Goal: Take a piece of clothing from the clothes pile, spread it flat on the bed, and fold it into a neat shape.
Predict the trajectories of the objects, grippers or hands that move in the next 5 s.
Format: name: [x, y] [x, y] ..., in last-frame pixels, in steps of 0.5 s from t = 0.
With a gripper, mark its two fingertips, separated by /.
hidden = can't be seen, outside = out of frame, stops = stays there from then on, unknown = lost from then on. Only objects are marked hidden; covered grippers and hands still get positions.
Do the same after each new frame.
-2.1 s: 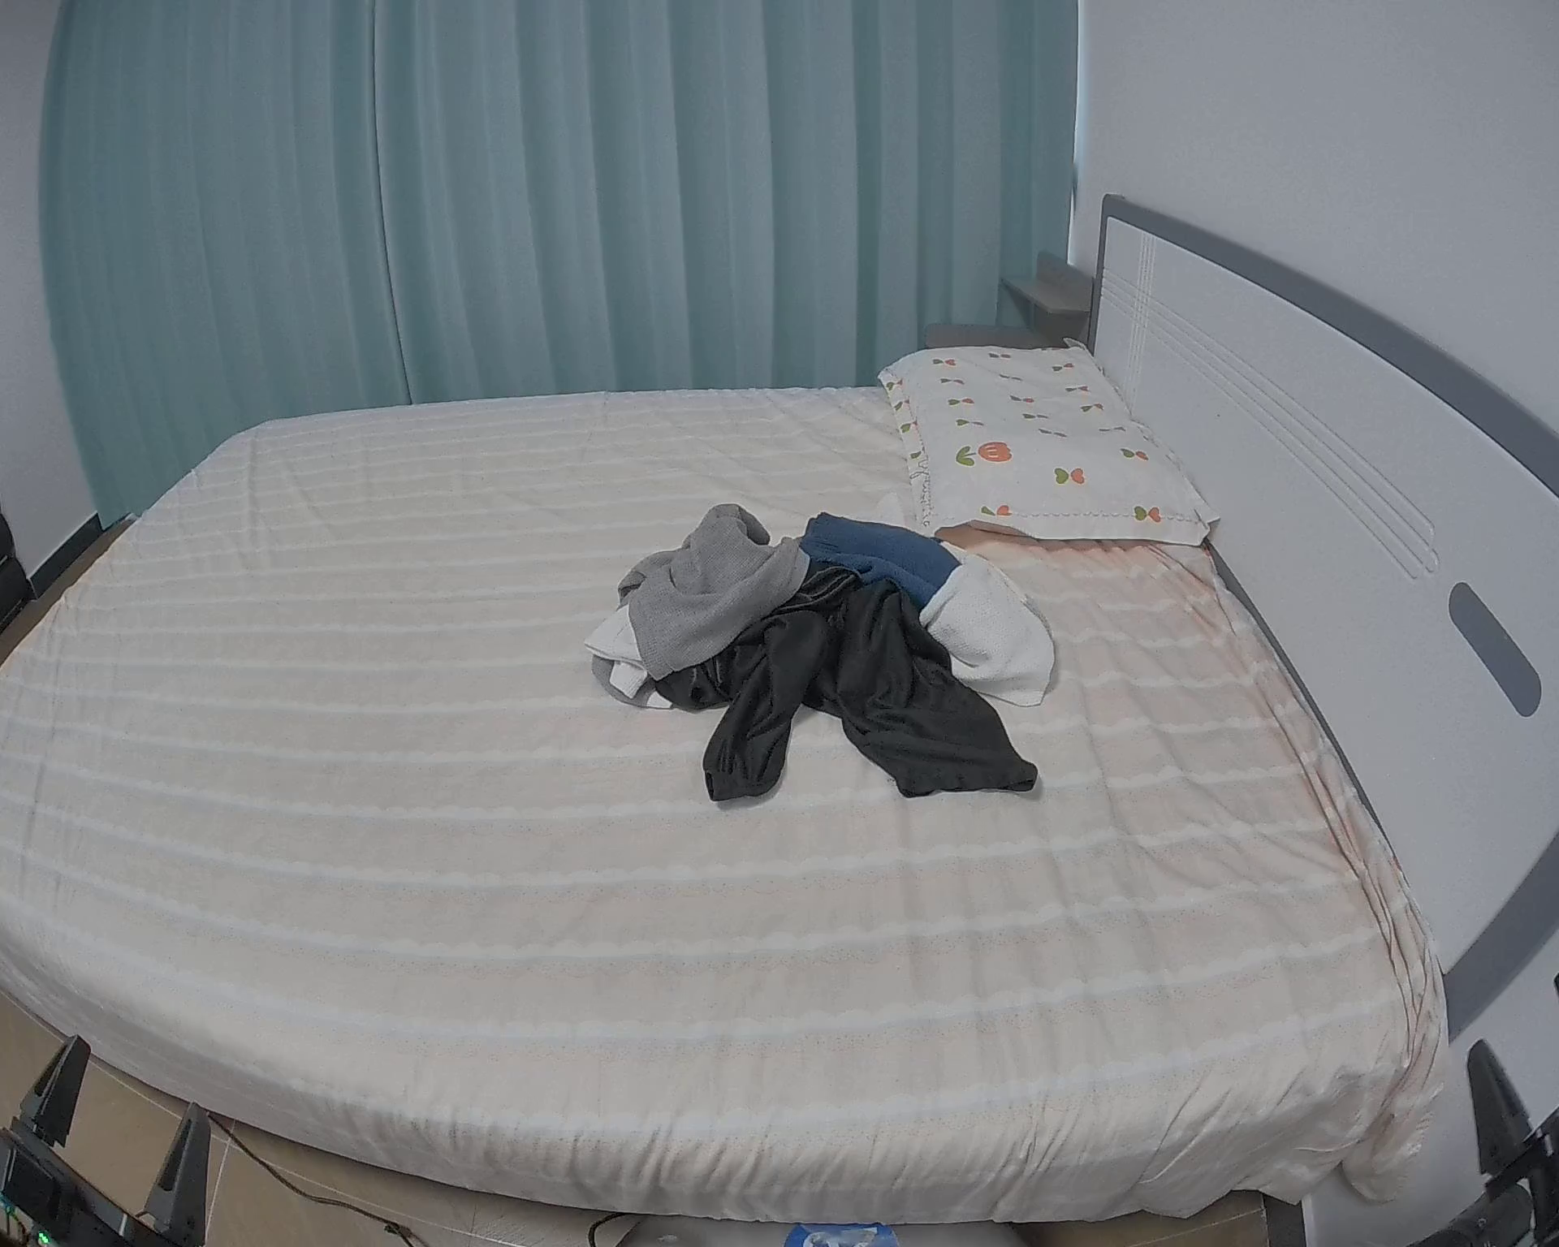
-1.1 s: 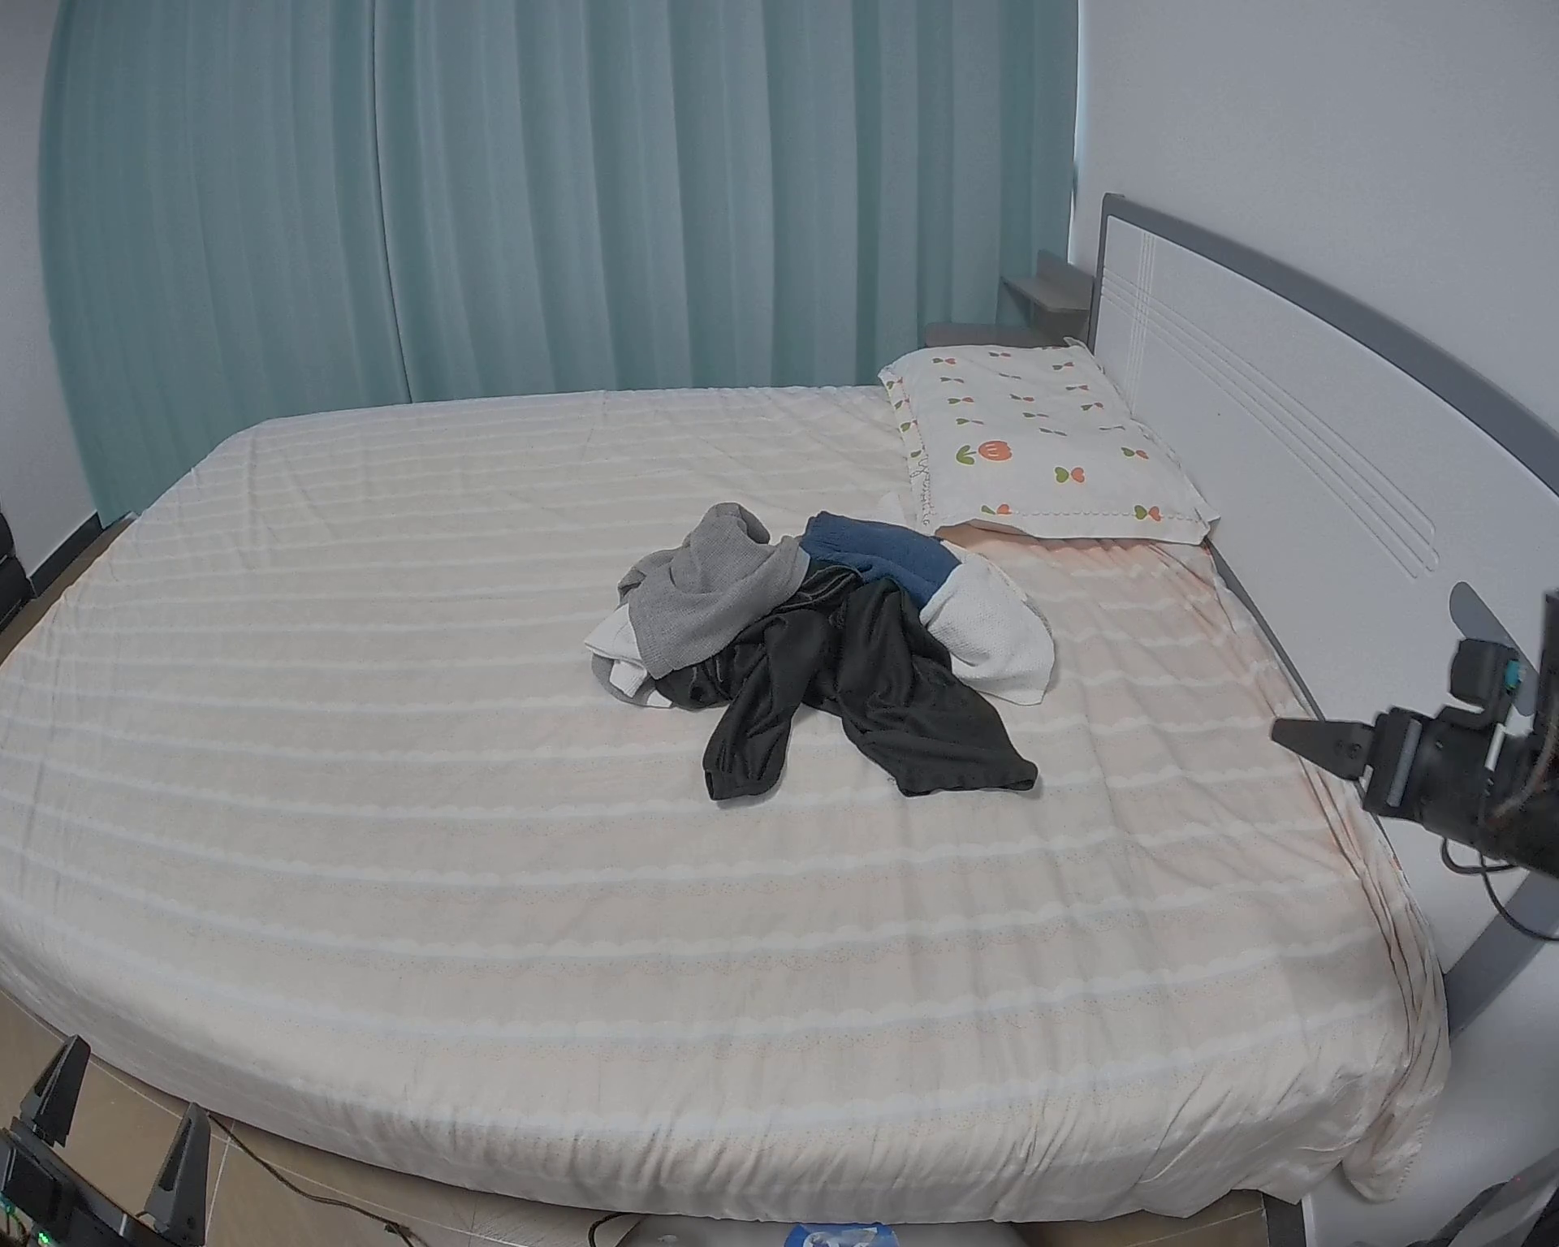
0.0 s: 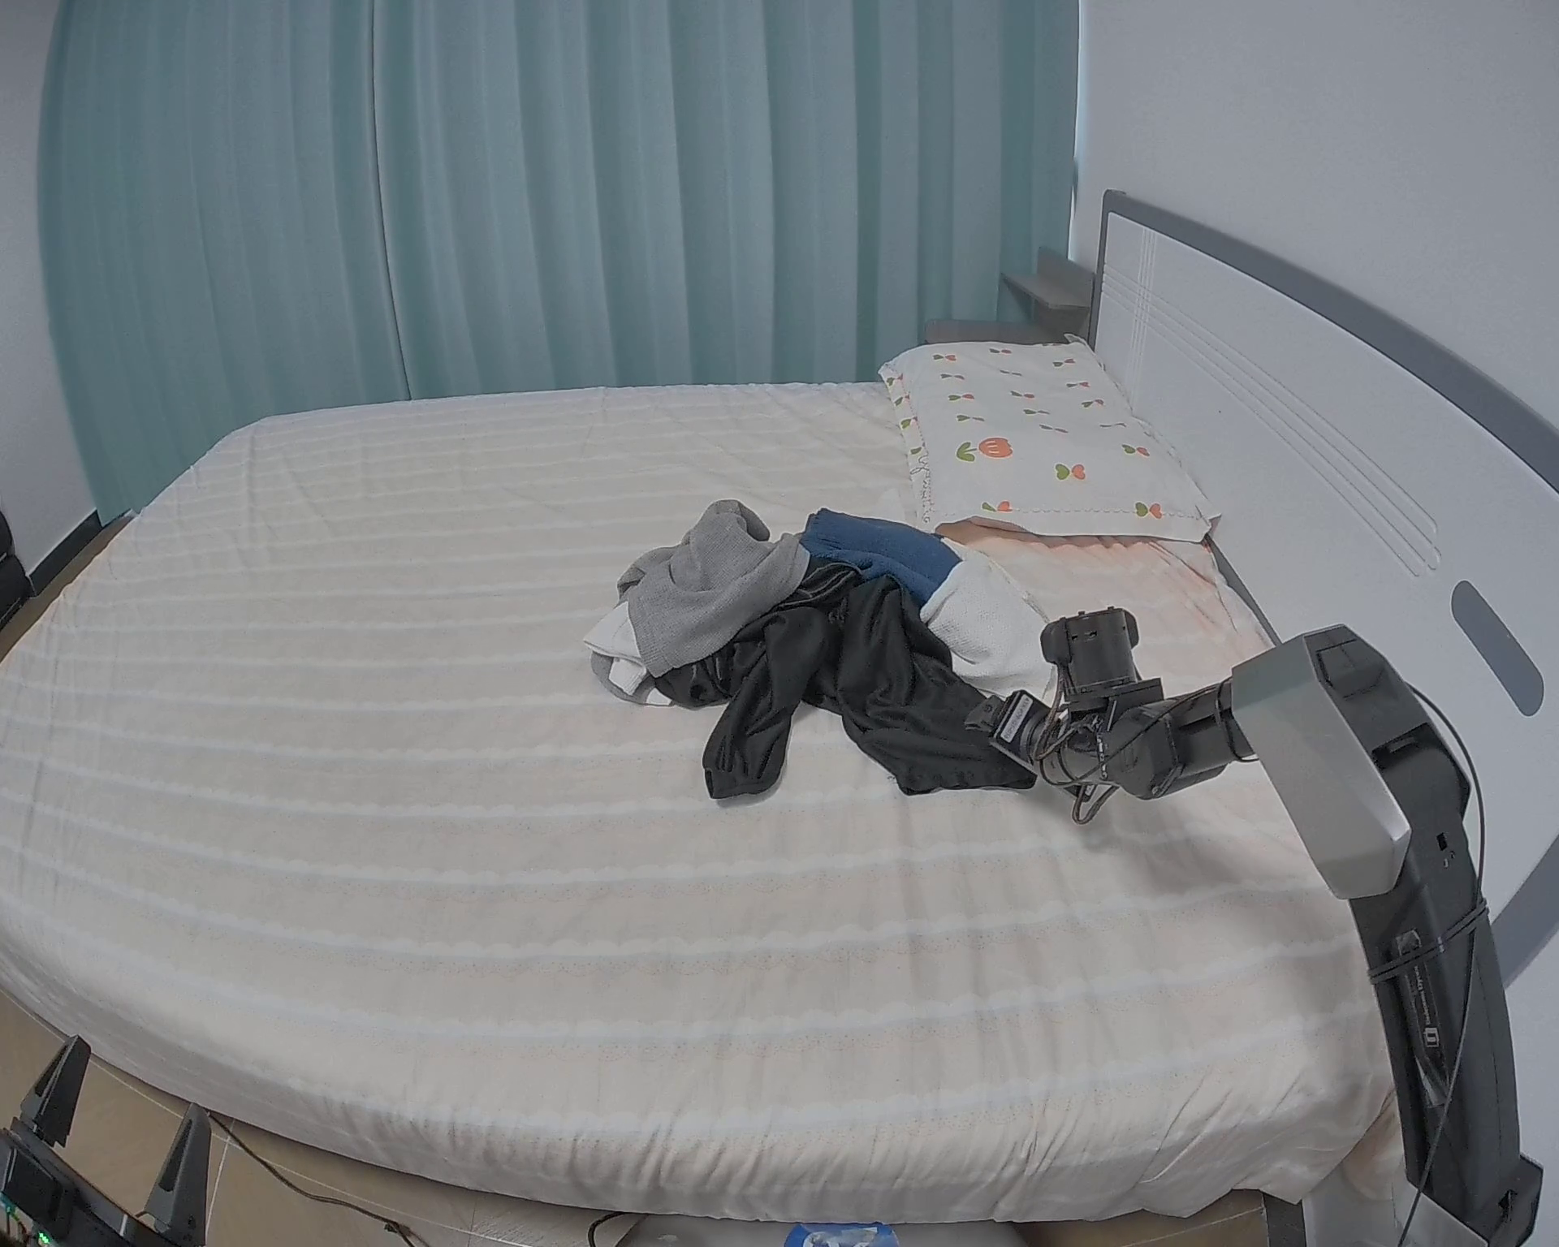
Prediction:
black T-shirt: [857, 682] [857, 682] [855, 682] [859, 694] [879, 727] [914, 763] [946, 782] [962, 792] stops
robot's left gripper: [84, 1041]/[196, 1107] [84, 1041]/[195, 1107] [83, 1040]/[195, 1106] [83, 1040]/[195, 1106] [81, 1036]/[197, 1108] [17, 904]/[115, 993] [262, 868]/[374, 954] [518, 888]/[642, 953] [659, 853]/[775, 897] [723, 826]/[830, 860] [740, 811]/[844, 833]
robot's right gripper: [979, 710]/[1053, 762] [946, 717]/[1020, 765] [974, 729]/[979, 733] [988, 749]/[992, 754] [1039, 715]/[1043, 721] [1114, 634]/[1116, 641] [1152, 597]/[1152, 605] [1168, 596]/[1168, 604] [1169, 598]/[1168, 606] [1151, 594]/[1151, 603] [1144, 585]/[1145, 593]

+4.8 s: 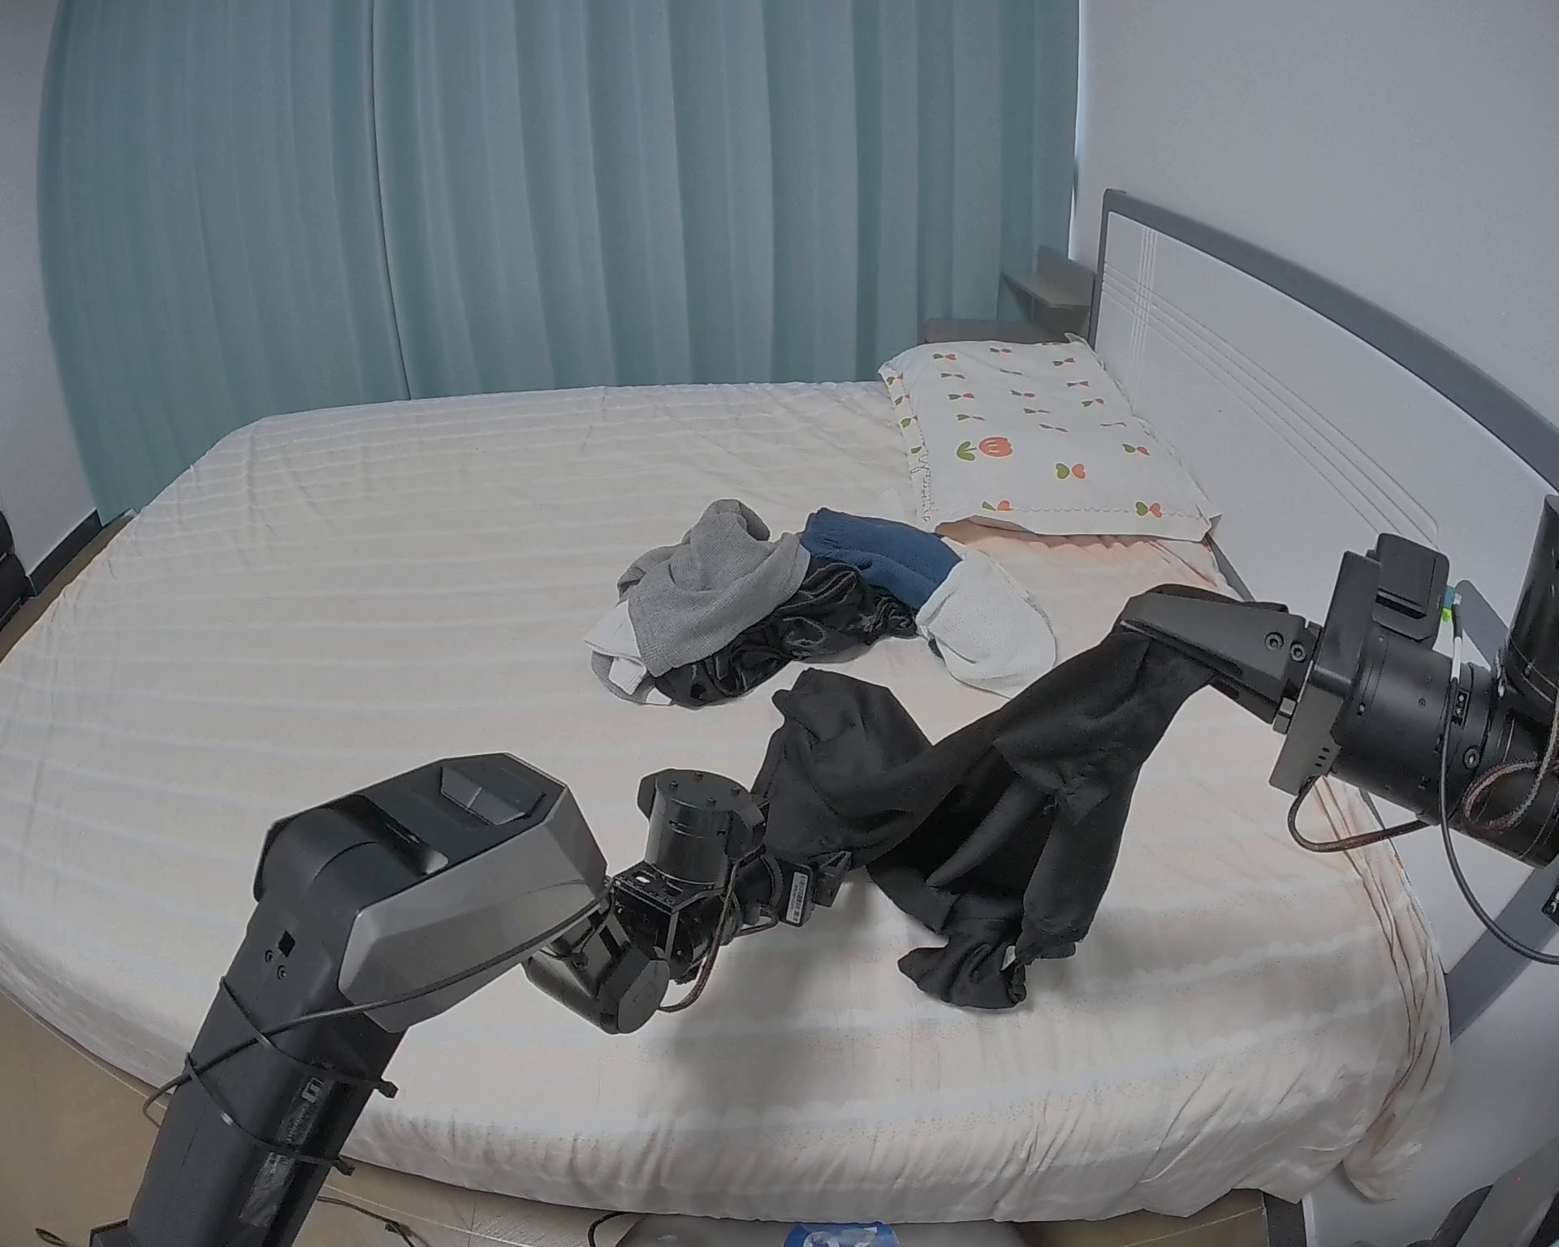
black T-shirt: [960, 796] [960, 796] [954, 798] [928, 767] [867, 773] [830, 824] [826, 830] [830, 813] [835, 799] [840, 819] [835, 831]
robot's left gripper: [737, 820]/[840, 851] [751, 834]/[825, 848] [723, 833]/[729, 833] [640, 693]/[646, 690] [488, 594]/[493, 587] [493, 716]/[497, 710] [496, 780]/[500, 773] [488, 761]/[491, 754] [466, 739]/[469, 732] [436, 712]/[439, 704] [424, 705]/[428, 698]
robot's right gripper: [1142, 589]/[1142, 597] [1148, 584]/[1149, 592] [1140, 588]/[1141, 596] [1084, 478]/[1087, 487] [1078, 413]/[1081, 420] [1058, 592]/[1062, 598] [1055, 627]/[1057, 634] [1055, 623]/[1058, 630] [1057, 577]/[1060, 583] [1006, 502]/[1011, 508] [1025, 558]/[1029, 564]

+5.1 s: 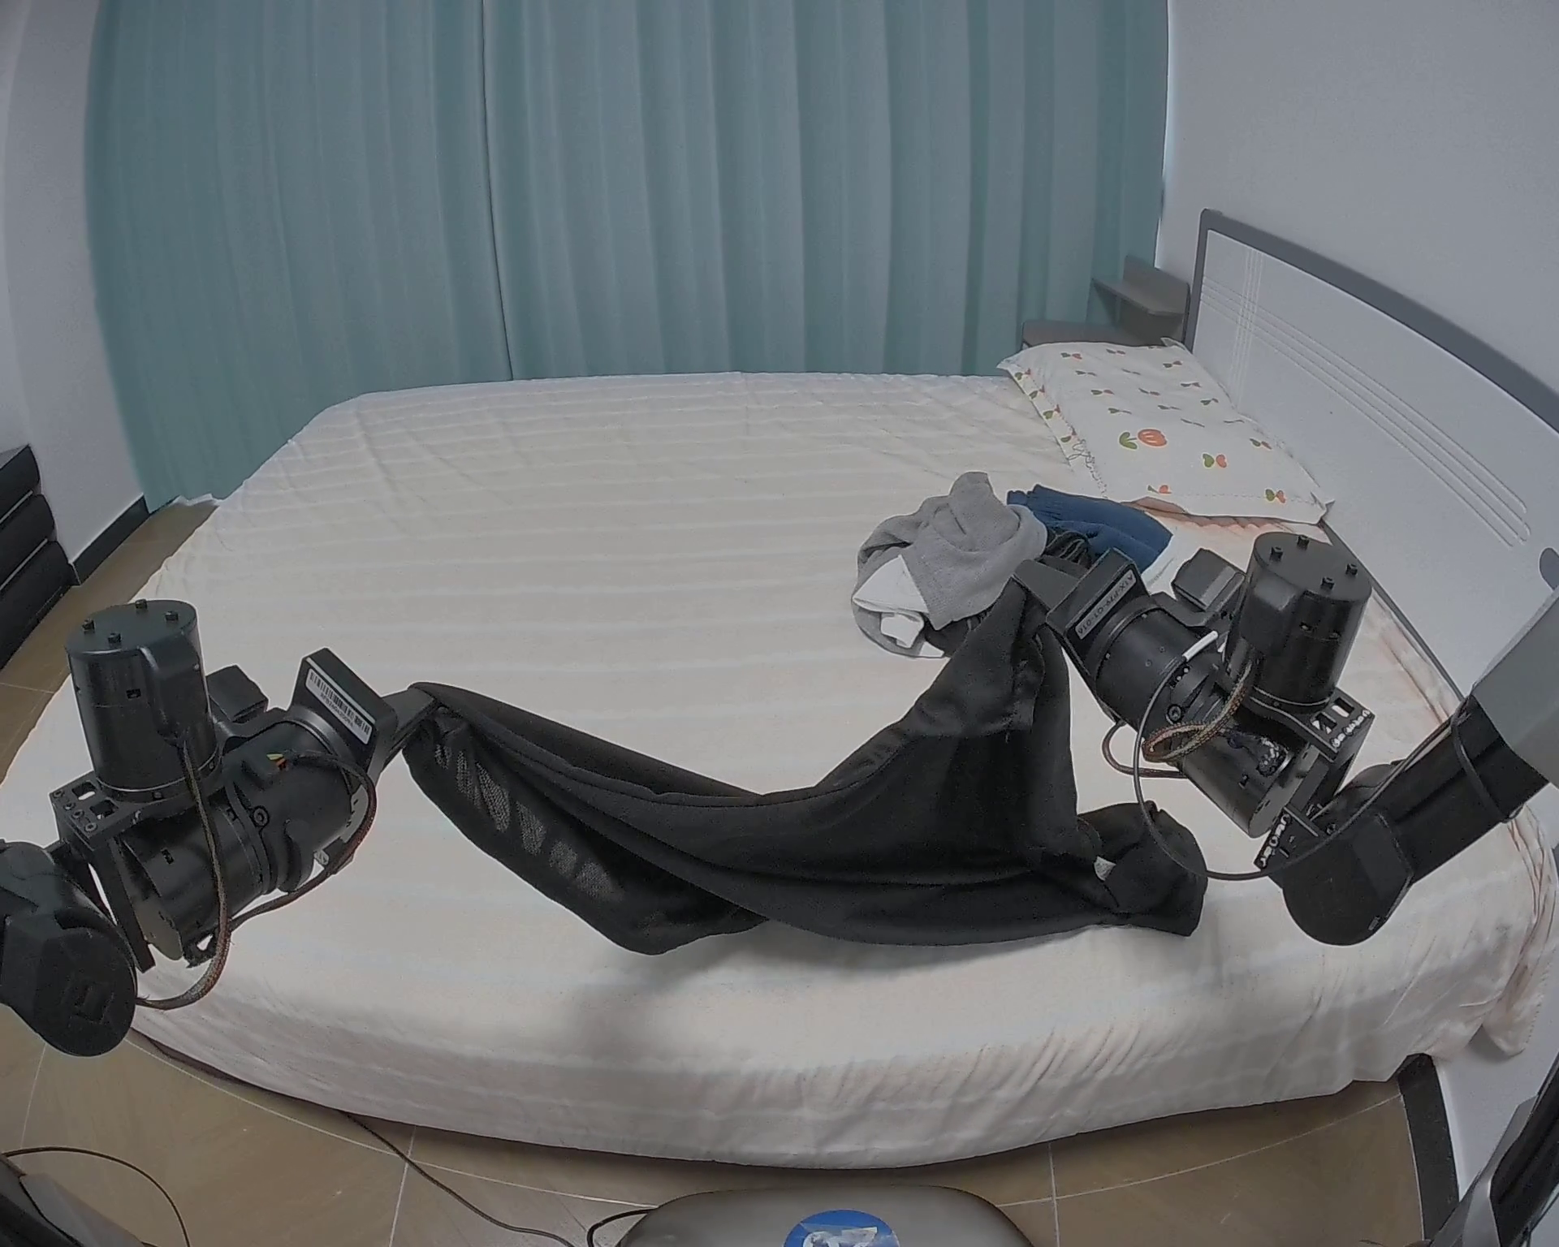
black T-shirt: [833, 833] [835, 843] [834, 847] [834, 850] [838, 852] [844, 865] [864, 783] [884, 703] [894, 724] [904, 744] [907, 798]
robot's left gripper: [425, 706]/[428, 698] [418, 703]/[421, 696] [417, 701]/[420, 694] [407, 695]/[409, 688] [412, 700]/[415, 693] [448, 735]/[452, 728] [396, 559]/[399, 550] [431, 478]/[435, 469] [512, 485]/[516, 477] [562, 495]/[566, 489] [604, 554]/[608, 548]
robot's right gripper: [1030, 558]/[1034, 565] [1029, 568]/[1033, 574] [1038, 542]/[1041, 548] [1030, 523]/[1033, 530] [1051, 531]/[1054, 538] [1072, 590]/[1076, 597] [1226, 343]/[1228, 354] [1290, 150]/[1293, 160] [1204, 220]/[1208, 228] [1160, 253]/[1164, 259] [1119, 348]/[1123, 354]

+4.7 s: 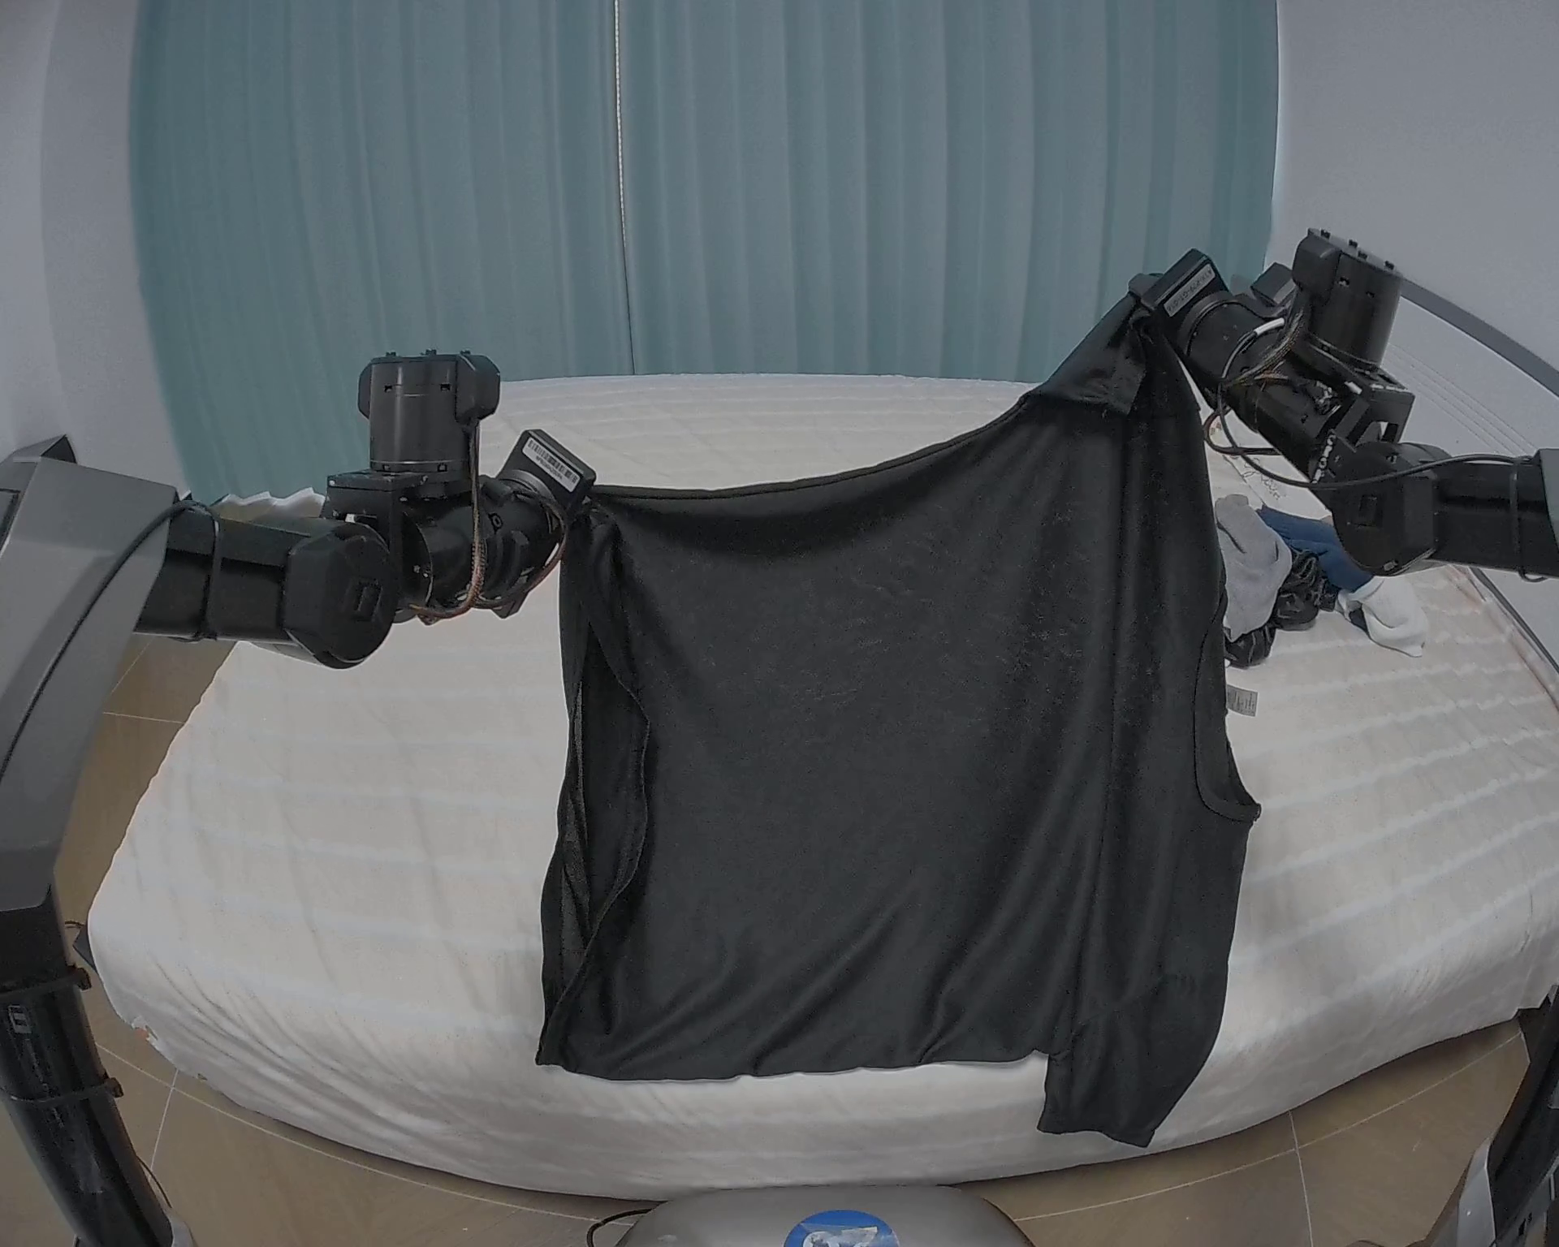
black T-shirt: [909, 753] [906, 828] [902, 903] [901, 933] [900, 926] [898, 896] [896, 856] [896, 852] [895, 854] stops
robot's left gripper: [579, 511]/[583, 505] [622, 603]/[625, 598] [630, 719]/[670, 660] [583, 779]/[641, 699] [561, 846]/[622, 761] [537, 925]/[599, 839] [523, 959]/[595, 882] [526, 967]/[610, 905] [548, 960]/[554, 957] [512, 1007]/[517, 1004] [502, 1015]/[507, 1013]
robot's right gripper: [1145, 278]/[1149, 284] [1095, 417]/[1099, 422] [1032, 565]/[1085, 620] [1049, 623]/[1108, 685] [1103, 678]/[1156, 747] [1164, 772]/[1207, 846] [1174, 795]/[1219, 866] [1171, 802]/[1218, 869] [1173, 834]/[1229, 886] [1170, 922]/[1237, 949] [1150, 932]/[1217, 959]

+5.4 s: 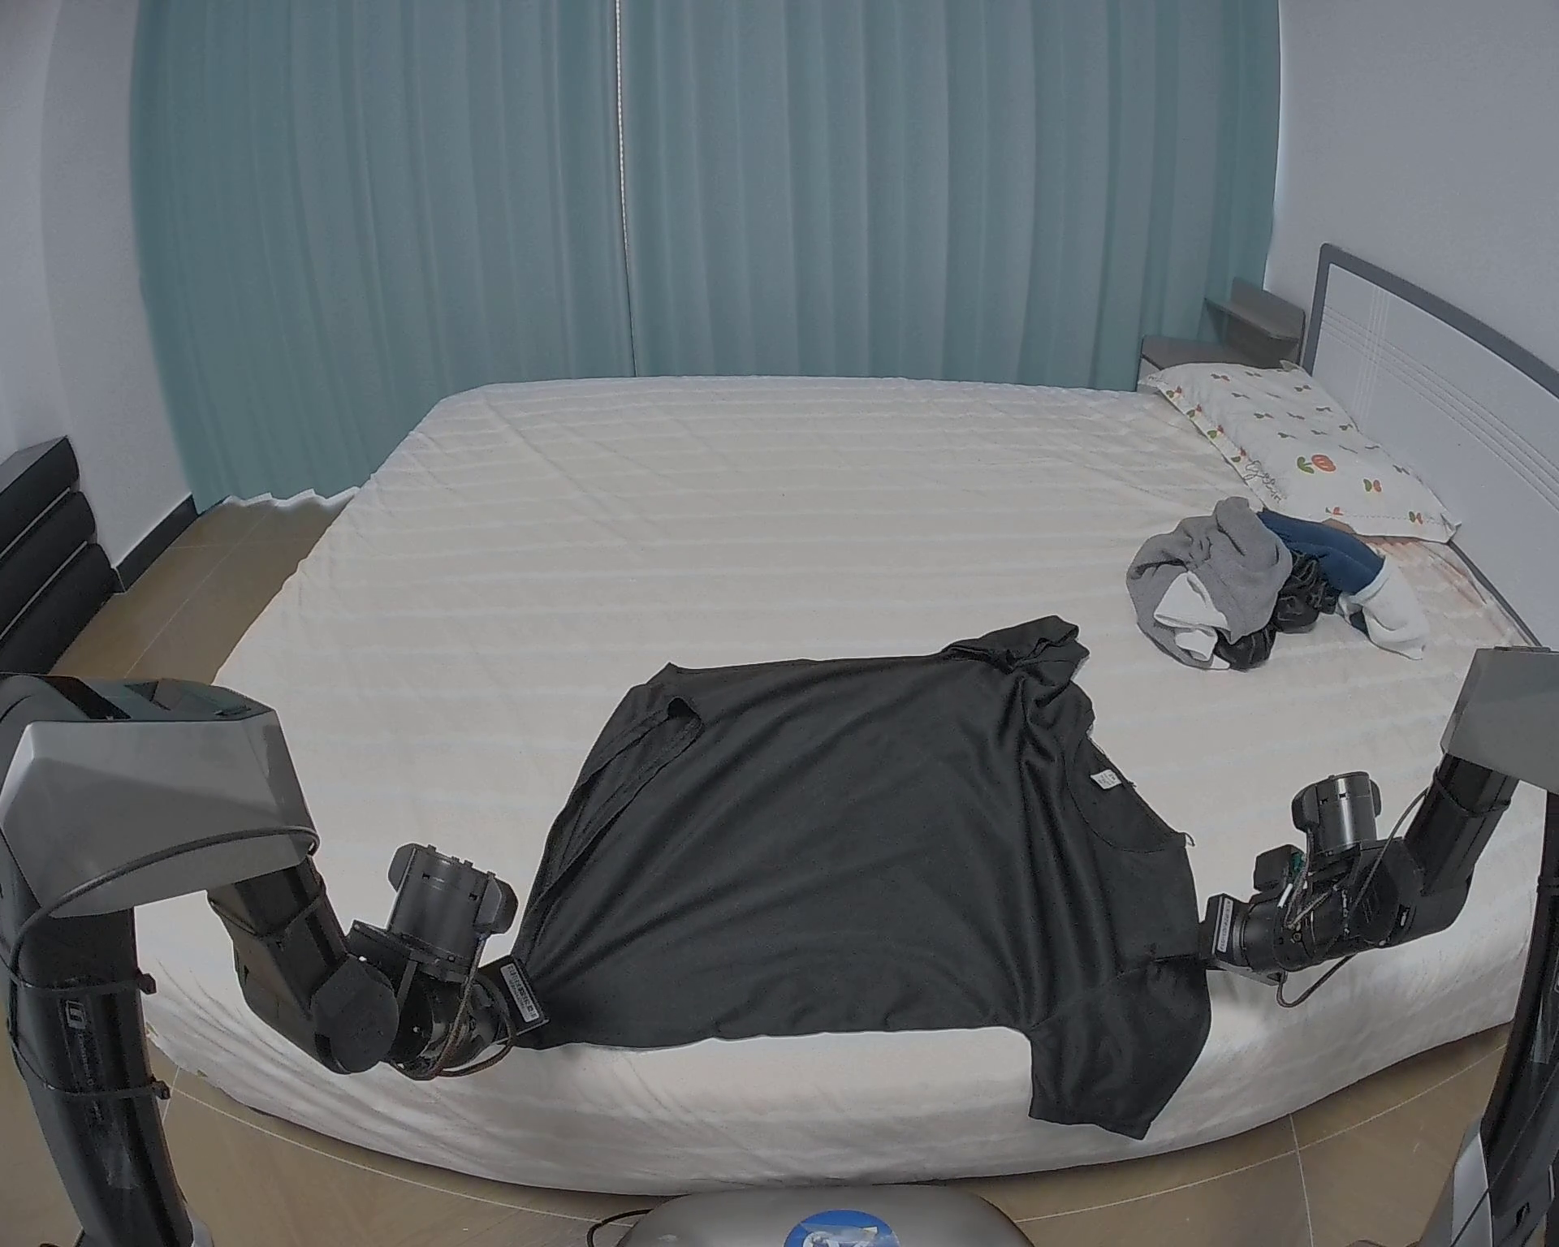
black T-shirt: [887, 862] [889, 869] [887, 874] [886, 890] [885, 906] [873, 916] [851, 923] [826, 941] [826, 962] stops
robot's left gripper: [502, 1011]/[507, 1009] [494, 1032]/[499, 1030] [489, 1038]/[500, 1035] [449, 1001]/[545, 952] [461, 958]/[548, 896] [476, 964]/[561, 899] [488, 946]/[567, 873] [481, 925]/[557, 849] [496, 835]/[570, 759] [529, 788]/[609, 725] [577, 809]/[656, 746]
robot's right gripper: [1159, 941]/[1191, 953] [1213, 948]/[1218, 950] [1214, 958]/[1230, 961] [1190, 860]/[1250, 907] [1168, 812]/[1219, 874] [1157, 819]/[1208, 881] [1153, 822]/[1205, 883] [1143, 833]/[1196, 893] [1140, 837]/[1192, 897] stops

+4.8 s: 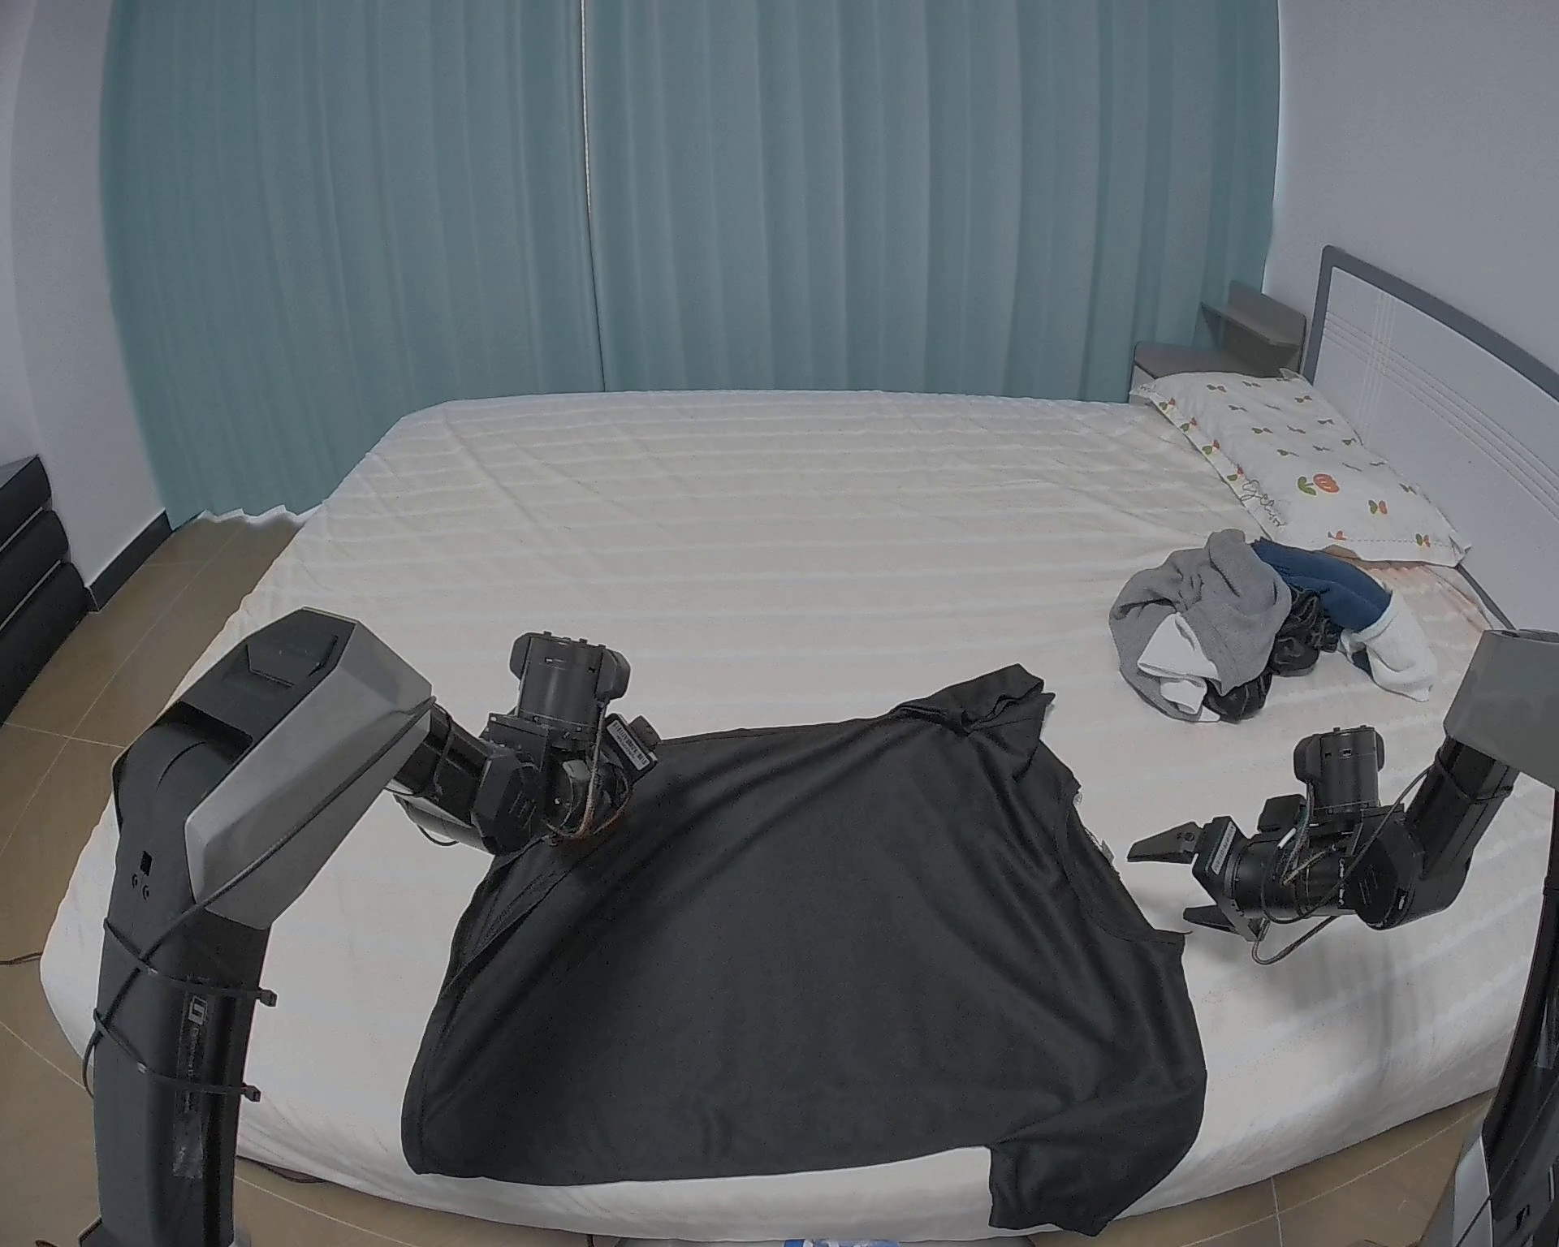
black T-shirt: [826, 962] [826, 962] [820, 957] [815, 952] [812, 949] [809, 946] [805, 948] [800, 951] stops
robot's left gripper: [570, 803]/[648, 739] [590, 808]/[667, 745] [586, 768]/[590, 764] [503, 735]/[507, 731] [476, 705]/[479, 701] [477, 697]/[481, 693] [436, 741]/[489, 672] [405, 720]/[454, 646] [407, 726]/[456, 652] [427, 751]/[462, 665] [380, 760]/[421, 675]
robot's right gripper: [1135, 843]/[1188, 902] [1134, 844]/[1187, 903] [1133, 845]/[1186, 903] [1130, 847]/[1184, 906] [1129, 848]/[1183, 907] [1129, 847]/[1183, 906] [1128, 831]/[1180, 893] [1107, 804]/[1158, 870] [1087, 821]/[1140, 884] stops

